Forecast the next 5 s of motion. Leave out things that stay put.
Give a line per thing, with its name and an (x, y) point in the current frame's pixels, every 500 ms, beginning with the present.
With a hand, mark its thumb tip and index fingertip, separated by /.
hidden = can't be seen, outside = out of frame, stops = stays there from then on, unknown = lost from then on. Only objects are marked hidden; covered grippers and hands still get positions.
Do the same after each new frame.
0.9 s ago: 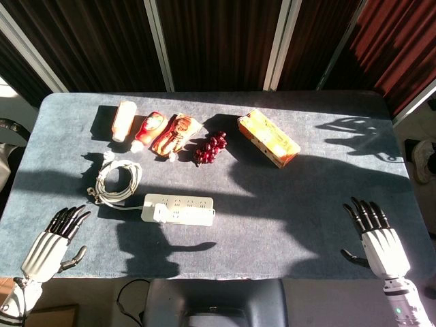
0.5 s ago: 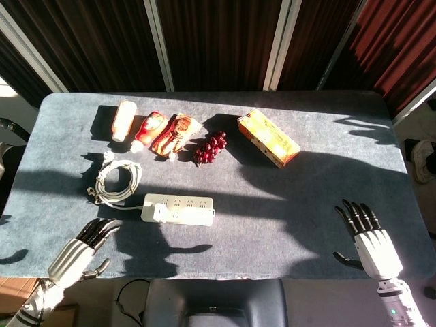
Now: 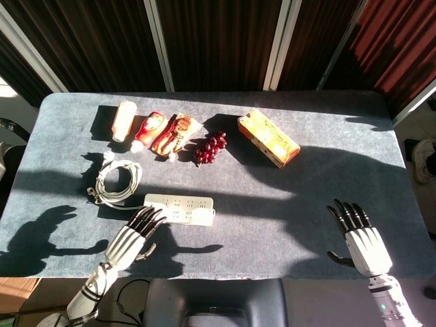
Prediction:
white plug adapter: (160, 213) (160, 212) (161, 212) (162, 213) (164, 215) (165, 216) (166, 217) (166, 218) (171, 215) (134, 220) (128, 219)
left robot hand: (155, 245)/(166, 218) (162, 229)/(172, 202) (165, 224)/(175, 199) (167, 224)/(176, 202) (170, 225)/(178, 207) (171, 227)/(179, 208) (172, 228)/(181, 210) (173, 228)/(181, 210) (174, 223)/(183, 204) (138, 228)/(147, 209) (128, 230)/(136, 204)
right robot hand: (328, 253)/(327, 206) (328, 253)/(327, 206) (328, 253)/(326, 207) (327, 253)/(325, 207) (296, 256)/(284, 222) (248, 255)/(226, 233) (228, 238)/(210, 217) (216, 241)/(196, 220) (216, 242)/(197, 221) (231, 230)/(211, 206) (262, 232)/(243, 200)

